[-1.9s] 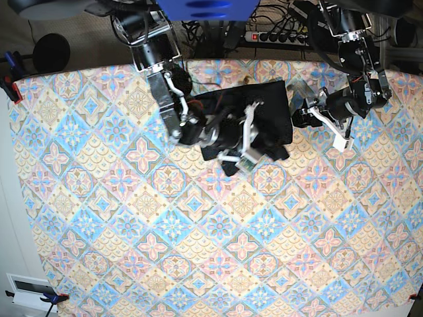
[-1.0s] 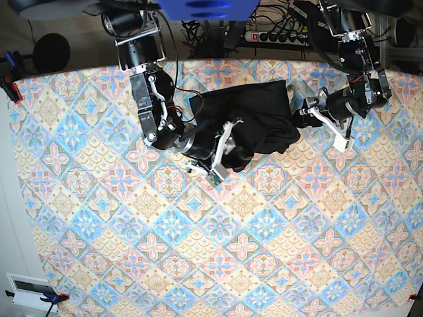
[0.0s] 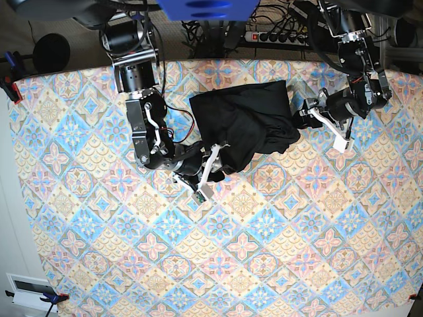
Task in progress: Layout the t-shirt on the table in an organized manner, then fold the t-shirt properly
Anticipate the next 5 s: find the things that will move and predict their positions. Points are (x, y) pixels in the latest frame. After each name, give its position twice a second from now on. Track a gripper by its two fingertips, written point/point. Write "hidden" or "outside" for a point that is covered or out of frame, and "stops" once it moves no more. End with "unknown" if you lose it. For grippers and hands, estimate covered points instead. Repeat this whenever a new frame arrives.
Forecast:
black t-shirt: (243, 122) (243, 120) (247, 119) (250, 131) (253, 143) (252, 144) (252, 145) (251, 146) stops
robot's right gripper: (232, 165)/(222, 171) (232, 153)/(222, 159) (240, 150)/(238, 152) (256, 150)/(254, 152) (253, 167)/(248, 171) (250, 182)/(243, 188) (247, 179)/(244, 182) (254, 172)/(252, 174) (255, 160)/(246, 169) (249, 162)/(240, 170) (244, 164)/(235, 173)

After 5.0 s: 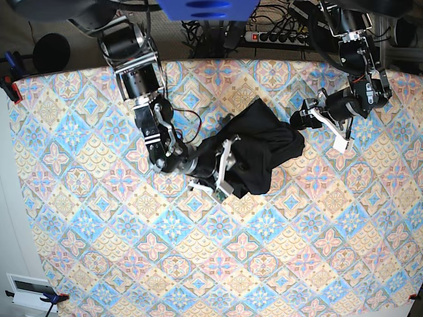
robot's right gripper: (244, 164)/(235, 173) (242, 174)/(241, 175) (246, 167)/(244, 169) (244, 177)/(235, 185) (245, 176)/(235, 184) (244, 174)/(236, 181) (248, 171)/(246, 173) (258, 162)/(257, 163) (251, 150)/(249, 153) (247, 158)/(235, 170) (246, 161)/(234, 171)

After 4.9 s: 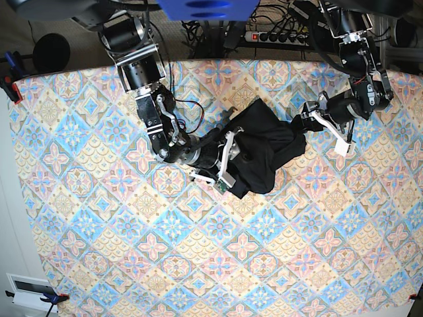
robot's right gripper: (247, 156)/(235, 166) (250, 171)/(238, 182) (246, 171)/(244, 173) (251, 171)/(250, 172) (249, 158)/(242, 164) (254, 172)/(247, 179) (253, 171)/(245, 177) (249, 178)/(241, 184) (249, 178)/(242, 183) (249, 178)/(242, 183) (248, 175)/(242, 179)

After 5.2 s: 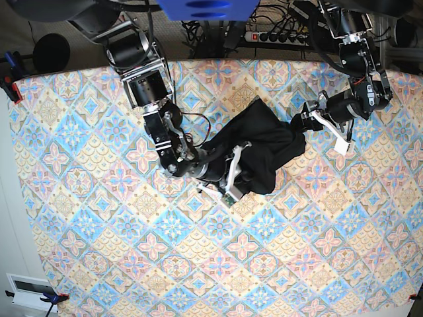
black t-shirt: (249, 150) (249, 149) (246, 147) (248, 141) (251, 136) (251, 136) (251, 136) (252, 138) (252, 143) stops
robot's left gripper: (305, 128)/(293, 129) (315, 132)/(303, 133) (320, 133)/(309, 135) (331, 134)/(320, 137) (330, 136)/(319, 139) (312, 157)/(300, 157) (282, 145)/(269, 142) (270, 154)/(268, 154) (278, 184)/(278, 184) (303, 168)/(290, 165) (298, 125)/(290, 124)
robot's right gripper: (249, 173)/(247, 174) (263, 168)/(262, 168) (245, 133)/(245, 133) (252, 92)/(252, 93) (232, 113)/(227, 121) (231, 138)/(224, 147) (228, 133)/(222, 142) (227, 131)/(221, 140) (228, 132)/(222, 141) (227, 140)/(220, 149) (239, 171)/(234, 181)

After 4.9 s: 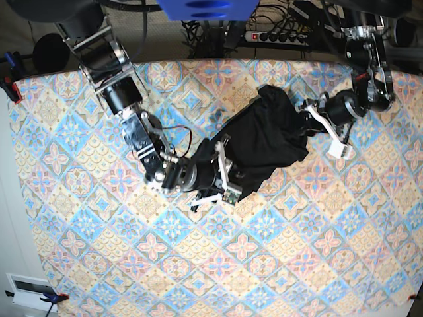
black t-shirt: (253, 143) (254, 143) (254, 142) (237, 156) (228, 162) (220, 156) (216, 156) (211, 157) (202, 160) stops
robot's left gripper: (300, 136)/(290, 133) (276, 115)/(271, 114) (264, 113)/(259, 112) (264, 133)/(259, 132) (267, 163)/(261, 161) (258, 177)/(253, 175) (267, 157)/(262, 156) (243, 172)/(238, 170) (226, 187)/(220, 186) (289, 166)/(284, 167) (299, 152)/(294, 153)
robot's right gripper: (237, 170)/(232, 180) (257, 184)/(256, 186) (252, 174)/(251, 176) (213, 184)/(212, 186) (197, 165)/(195, 167) (175, 154)/(173, 156) (154, 161)/(152, 162) (170, 144)/(168, 146) (148, 141)/(146, 143) (205, 150)/(204, 150) (242, 141)/(242, 141)

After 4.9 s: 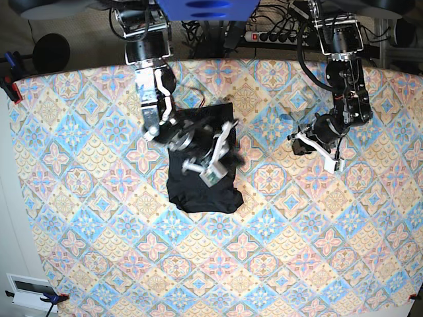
black t-shirt: (202, 160) (202, 160) (199, 160) (175, 163) (158, 163) (154, 162) (155, 161) stops
robot's left gripper: (300, 153)/(294, 153) (299, 151)/(294, 152) (299, 153)/(294, 154) (299, 159)/(294, 159) (299, 159)/(293, 159) (299, 159)/(293, 159) (299, 159)/(294, 159) (299, 158)/(293, 158) (296, 158)/(291, 159) (295, 158)/(290, 159) (293, 166)/(288, 167)
robot's right gripper: (239, 159)/(239, 159) (239, 147)/(239, 147) (225, 148)/(225, 148) (189, 153)/(189, 153) (161, 154)/(161, 154) (191, 146)/(191, 146) (187, 151)/(187, 151) (185, 165)/(185, 165) (168, 194)/(168, 194) (174, 177)/(174, 177) (176, 173)/(176, 173)

